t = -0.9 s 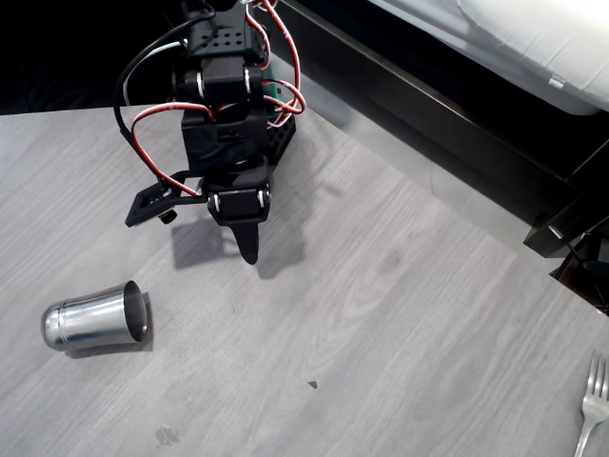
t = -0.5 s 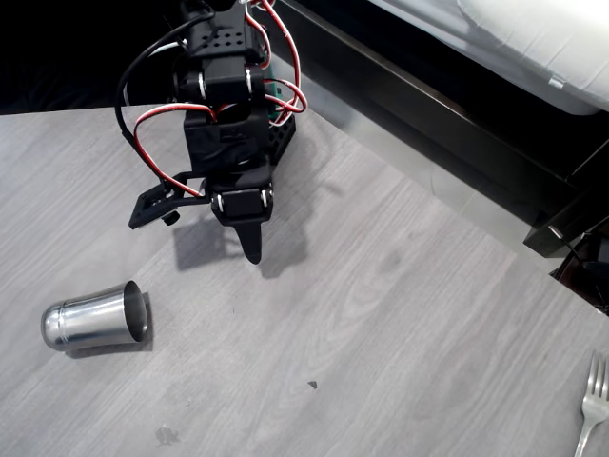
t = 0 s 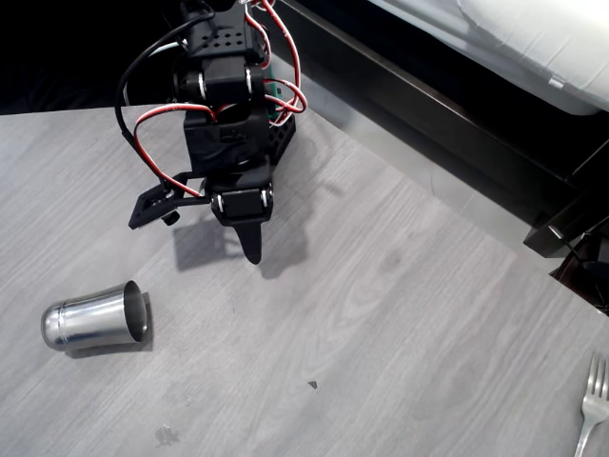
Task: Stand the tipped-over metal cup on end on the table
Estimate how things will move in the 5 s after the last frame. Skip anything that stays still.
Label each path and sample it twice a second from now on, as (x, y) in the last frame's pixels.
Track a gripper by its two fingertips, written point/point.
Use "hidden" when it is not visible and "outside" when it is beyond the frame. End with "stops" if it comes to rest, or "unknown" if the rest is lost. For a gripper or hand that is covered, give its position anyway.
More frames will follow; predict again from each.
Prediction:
shiny metal cup: (96, 317) (96, 317) (96, 317) (96, 317) (96, 317) (96, 317) (97, 319) (65, 328) (109, 355) (148, 380) (170, 396)
gripper: (255, 264)/(255, 264) (142, 259)/(142, 259) (45, 275)/(43, 281) (55, 288)/(34, 357) (65, 295)/(52, 363) (69, 304)/(58, 371) (81, 317)/(77, 350) (47, 329)/(41, 364) (94, 375)/(127, 390) (102, 410)/(144, 421) (140, 429)/(180, 437)

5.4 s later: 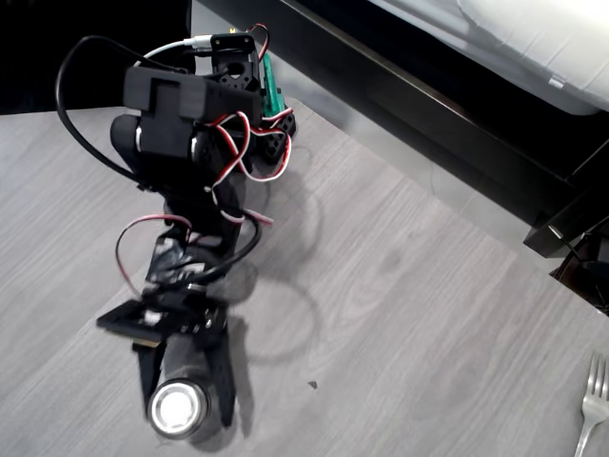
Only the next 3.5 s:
gripper: (152, 428)/(201, 438) (119, 402)/(177, 407) (218, 302)/(218, 302) (246, 275)/(246, 275) (252, 263)/(252, 264) stops

